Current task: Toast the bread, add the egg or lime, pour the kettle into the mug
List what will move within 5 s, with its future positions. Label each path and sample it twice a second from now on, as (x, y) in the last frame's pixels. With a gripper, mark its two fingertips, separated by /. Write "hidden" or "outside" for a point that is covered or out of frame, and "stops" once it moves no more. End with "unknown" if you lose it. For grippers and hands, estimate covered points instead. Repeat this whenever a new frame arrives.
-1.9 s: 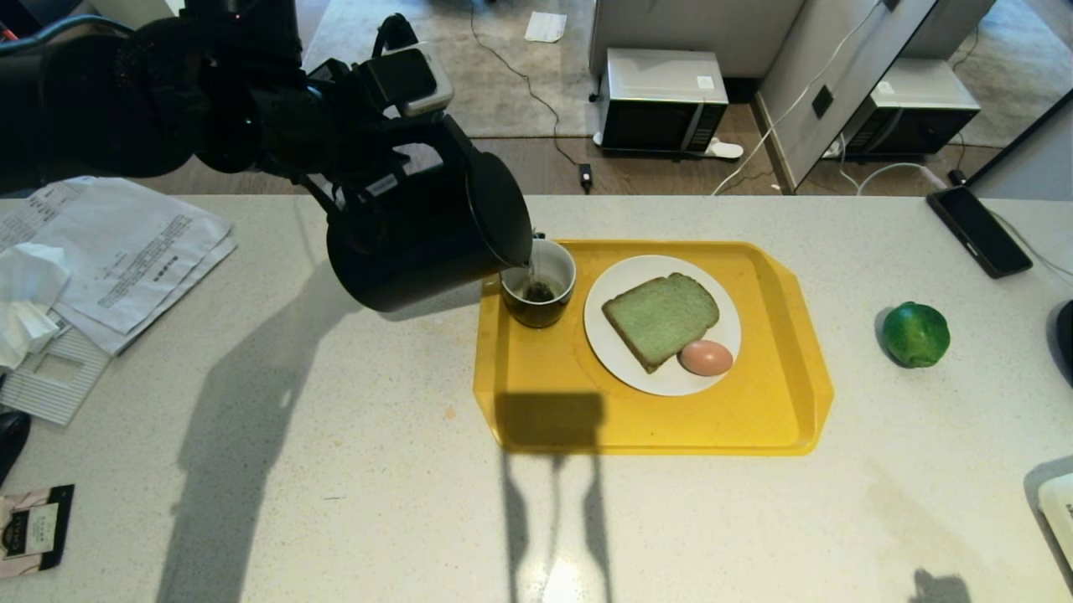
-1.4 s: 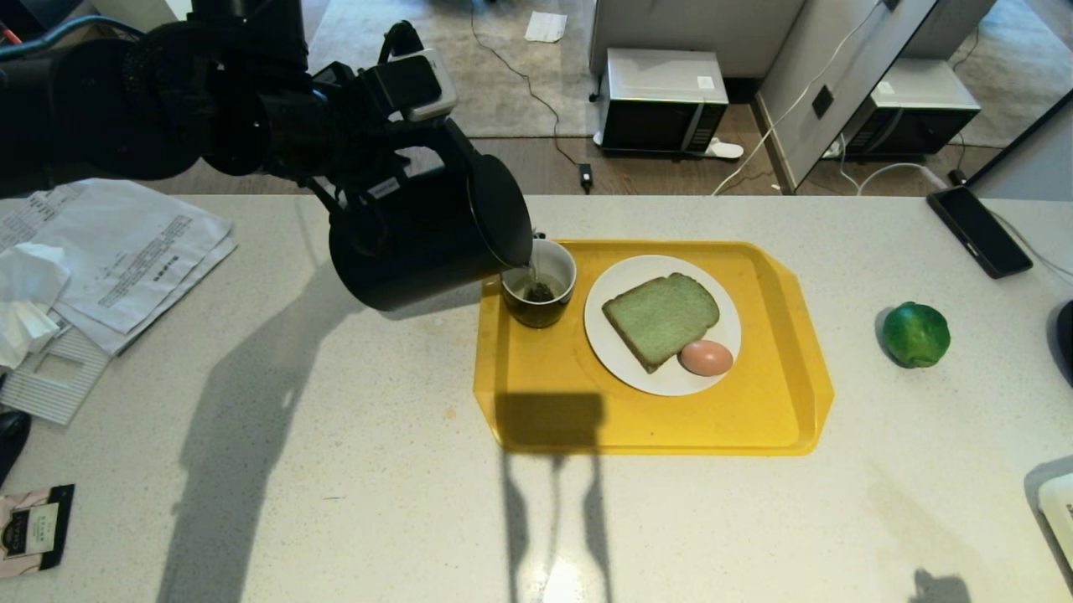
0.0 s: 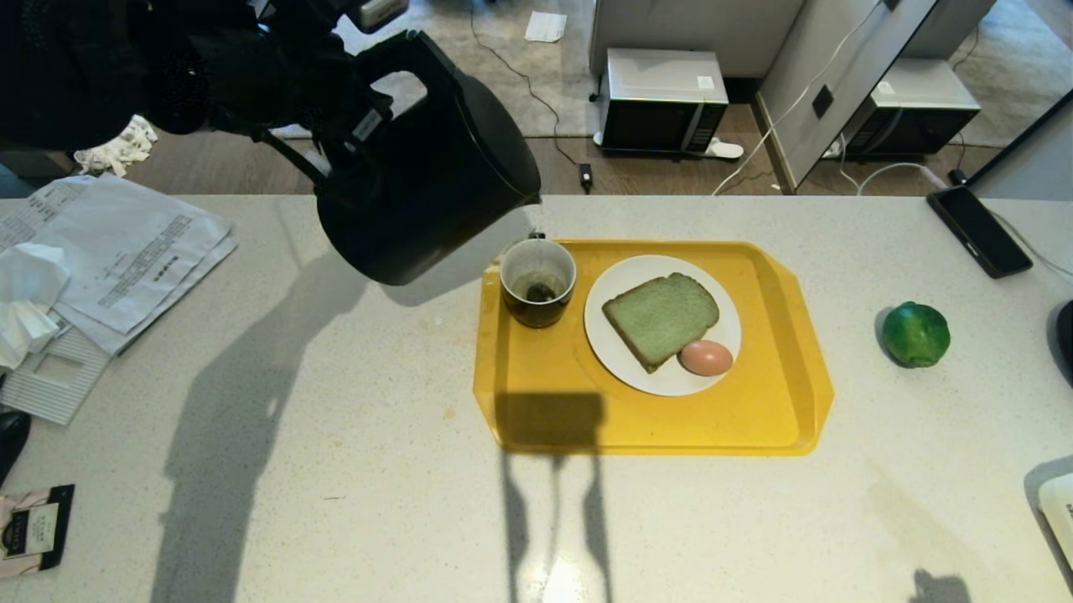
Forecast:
black electric kettle: (426, 168) (431, 146) (434, 132) (402, 144) (398, 167) (411, 188) (425, 202) (436, 213) (438, 214) (444, 223) (424, 242)
robot's left gripper: (371, 73)/(393, 98) (361, 58)/(387, 80) (341, 53)/(371, 70) (285, 75)/(318, 87) (285, 88)/(317, 95) (324, 151)/(351, 156) (342, 152)/(368, 157) (350, 152)/(376, 156) (358, 158)/(384, 162) (364, 185)/(389, 190) (344, 223)/(367, 227)

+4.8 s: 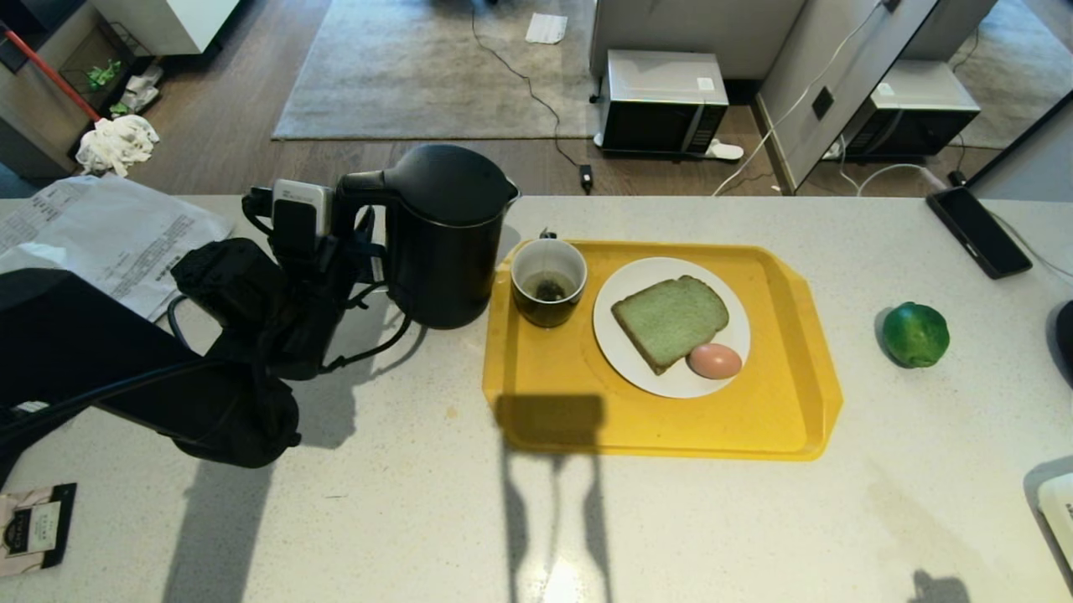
black electric kettle: (439, 231) (402, 257) (381, 275) (376, 278) (368, 273) (361, 272) stops
robot's left gripper: (355, 209)/(378, 214) (318, 250)/(340, 255) (297, 289)/(320, 294) (296, 292)/(319, 297) (284, 268)/(306, 271) (263, 277)/(312, 285) (242, 299)/(319, 313) (233, 271)/(281, 280) (219, 208)/(221, 208) (225, 154)/(227, 154) (296, 208)/(298, 208)

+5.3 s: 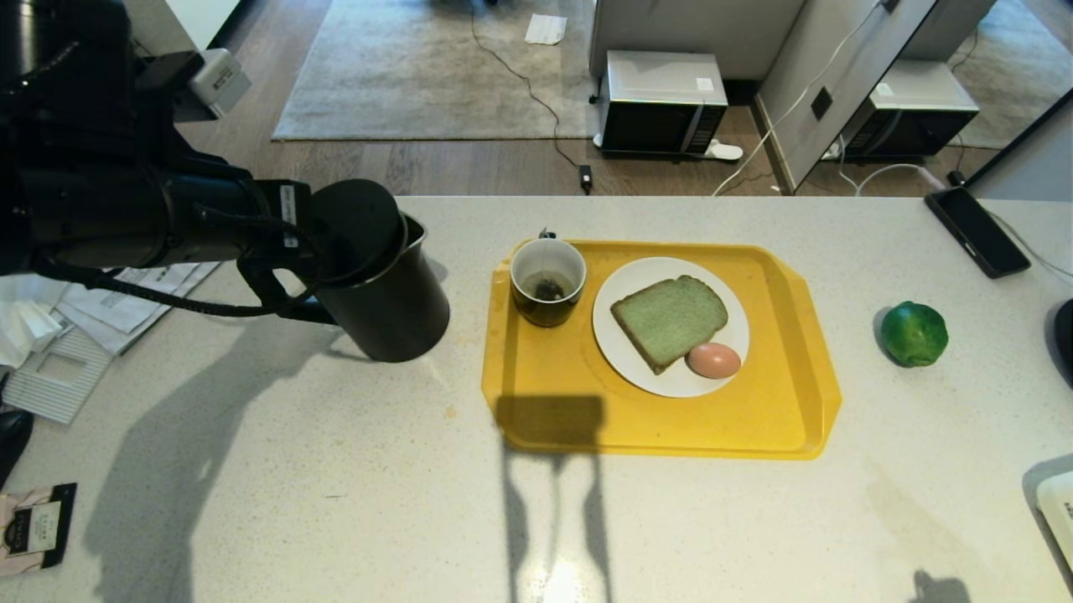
robot's left gripper: (320, 229)/(322, 229) (350, 254)/(351, 254) (343, 221)/(345, 222) (353, 127)/(355, 127) (211, 128)/(214, 129) (1, 427)/(4, 428) outside outside outside outside outside

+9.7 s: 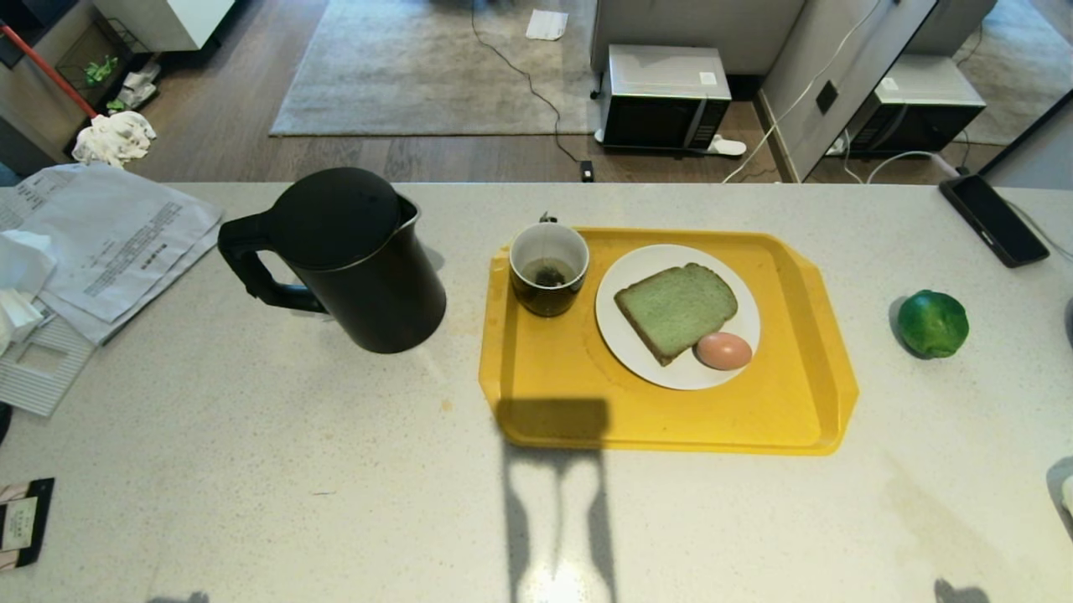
black electric kettle: (347, 258) (343, 254) (342, 251) (353, 258) (370, 272) (371, 271) (368, 264) stops

